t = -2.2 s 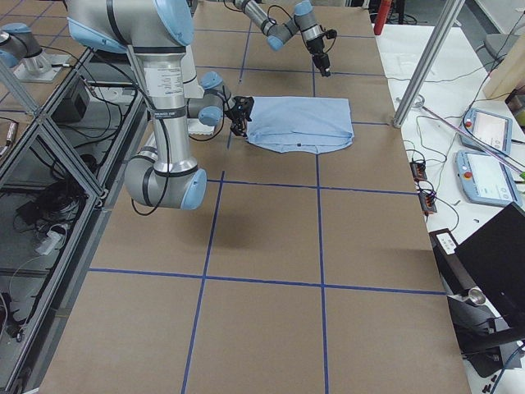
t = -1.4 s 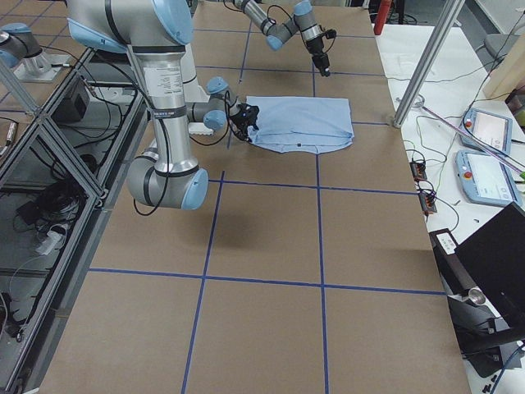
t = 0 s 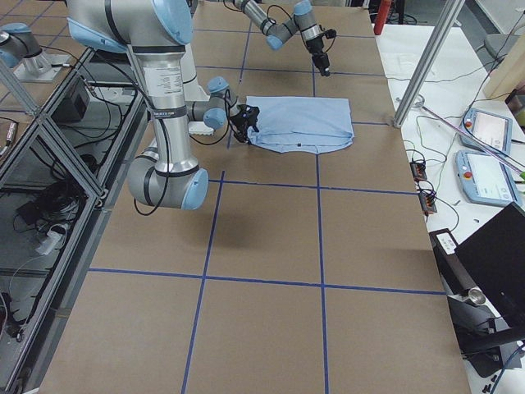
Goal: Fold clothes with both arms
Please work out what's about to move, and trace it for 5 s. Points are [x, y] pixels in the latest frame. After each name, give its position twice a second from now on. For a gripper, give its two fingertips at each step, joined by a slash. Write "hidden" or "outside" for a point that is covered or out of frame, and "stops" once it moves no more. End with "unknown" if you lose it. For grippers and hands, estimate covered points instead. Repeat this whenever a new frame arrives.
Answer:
light blue shirt: [300, 123] [300, 123] [300, 123] [300, 124] [299, 124] [298, 125] [298, 125] [298, 125] [297, 124] [294, 123] [285, 118]
robot's left gripper: [324, 77]/[328, 77] [324, 77]/[328, 77] [324, 77]/[327, 77] [308, 77]/[313, 77] [266, 90]/[271, 91] [250, 96]/[255, 98] [244, 99]/[249, 101] [242, 101]/[246, 102] [242, 102]/[242, 102] [243, 91]/[243, 91] [238, 74]/[238, 74]
robot's right gripper: [257, 133]/[250, 144] [256, 138]/[254, 141] [255, 136]/[254, 137] [254, 133]/[254, 134] [253, 135]/[252, 136] [252, 136]/[252, 137] [252, 136]/[252, 137] [252, 136]/[251, 136] [252, 136]/[251, 136] [249, 131]/[248, 132] [239, 117]/[239, 118]

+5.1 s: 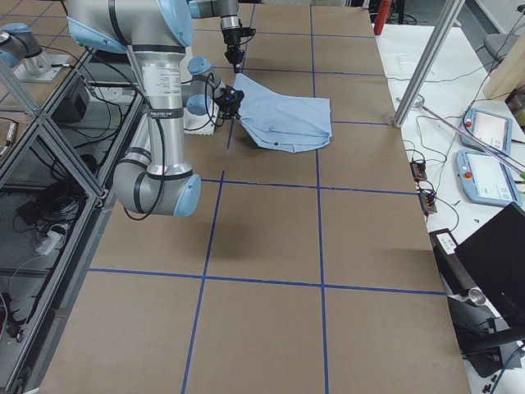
light blue shirt: [283, 117] [290, 119] [296, 120] [302, 121] [305, 121] stops
robot's left gripper: [238, 71]/[238, 71] [271, 63]/[271, 63] [303, 65]/[304, 65] [317, 73]/[317, 73] [343, 75]/[345, 75] [348, 62]/[354, 65] [340, 36]/[340, 41] outside outside outside outside
robot's right gripper: [240, 114]/[239, 115] [268, 105]/[267, 106] [297, 112]/[296, 113] [314, 116]/[313, 117] [350, 123]/[344, 133] [366, 121]/[358, 137] [373, 148]/[368, 168] [371, 188]/[374, 213] [356, 208]/[363, 235] [331, 214]/[336, 241] [326, 217]/[331, 244]

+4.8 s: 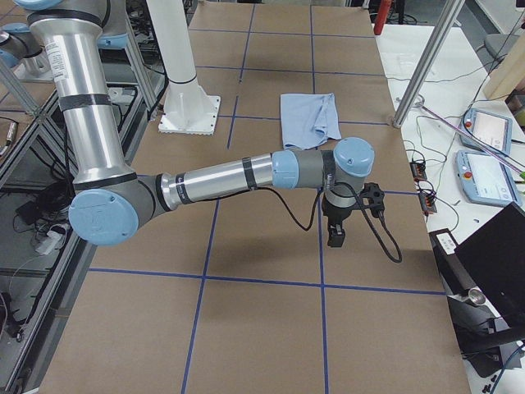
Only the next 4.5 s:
robot's left gripper: outside outside outside outside outside outside outside stops
robot's right gripper: [327, 216]/[331, 244] [324, 217]/[328, 245] [318, 221]/[321, 248] [316, 223]/[319, 251] [313, 225]/[316, 253] stops

